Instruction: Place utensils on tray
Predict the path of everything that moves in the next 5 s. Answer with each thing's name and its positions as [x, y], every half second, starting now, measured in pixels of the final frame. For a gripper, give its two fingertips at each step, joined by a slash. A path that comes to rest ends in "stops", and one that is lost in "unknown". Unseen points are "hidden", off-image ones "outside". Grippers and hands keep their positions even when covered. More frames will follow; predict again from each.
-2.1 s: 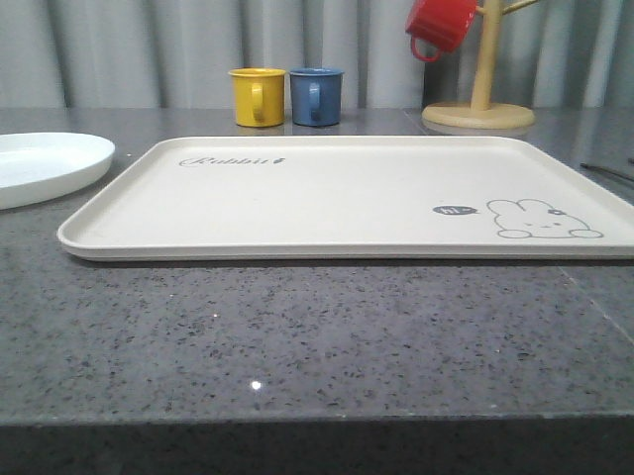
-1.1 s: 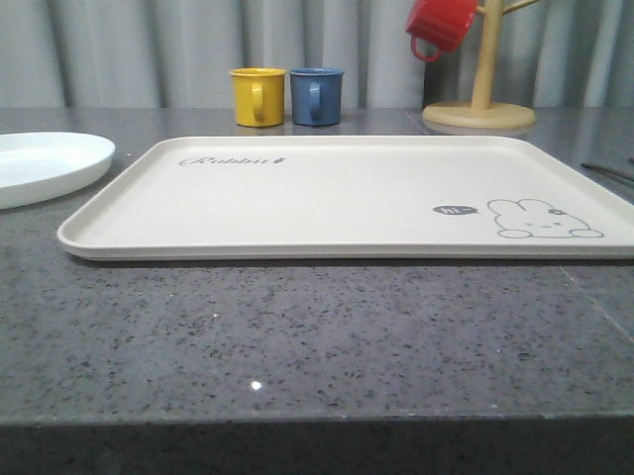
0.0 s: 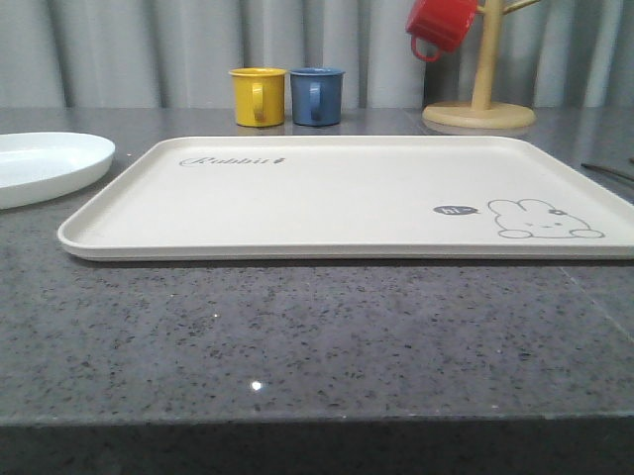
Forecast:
white plate: [8, 170] [8, 170] [8, 170] [8, 170] [8, 170] [34, 143] [108, 117] [222, 171] [246, 195] stops
robot's left gripper: outside outside outside outside outside outside [24, 86]/[26, 86] [167, 149]/[168, 149] [141, 115]/[178, 107] outside outside

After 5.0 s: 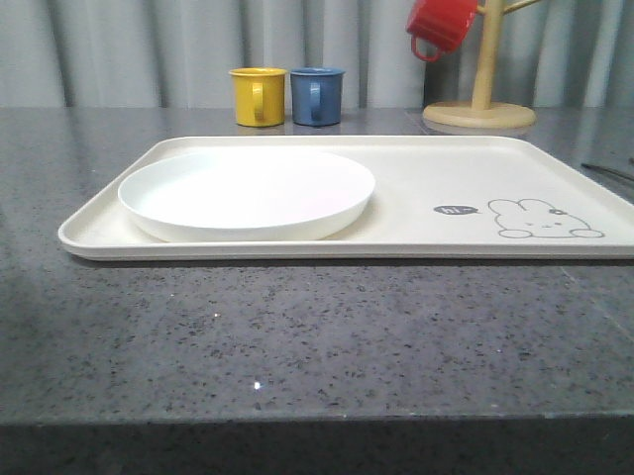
metal fork: [624, 178] [624, 178] [624, 178] [624, 178] [624, 178] [622, 177] [595, 144] [479, 128] [430, 194] [427, 199] [427, 199]
robot's right gripper: outside outside outside outside outside outside outside [452, 111]/[461, 113] [430, 179]/[440, 182] [477, 110]/[528, 111] outside

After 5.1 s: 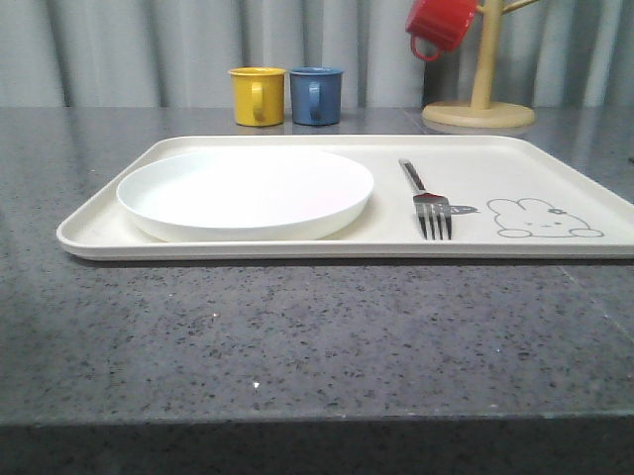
metal chopsticks: [632, 161] [632, 161] [610, 166] [553, 177] [496, 188] [476, 201] stops
robot's right gripper: outside outside outside outside [501, 182]/[520, 186] [490, 170]/[535, 180] outside outside outside outside [569, 119]/[576, 121]

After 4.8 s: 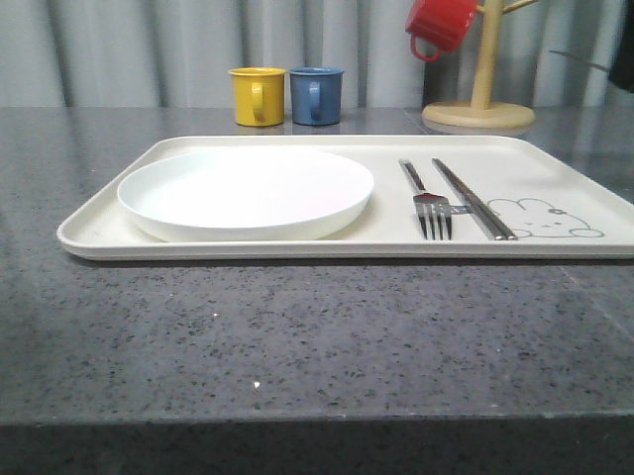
metal spoon: [624, 81] [549, 178] [549, 182] [553, 202] stops
robot's right gripper: outside [551, 165]/[558, 166] [549, 169]/[560, 172] [532, 149]/[588, 163] outside outside outside outside outside stops

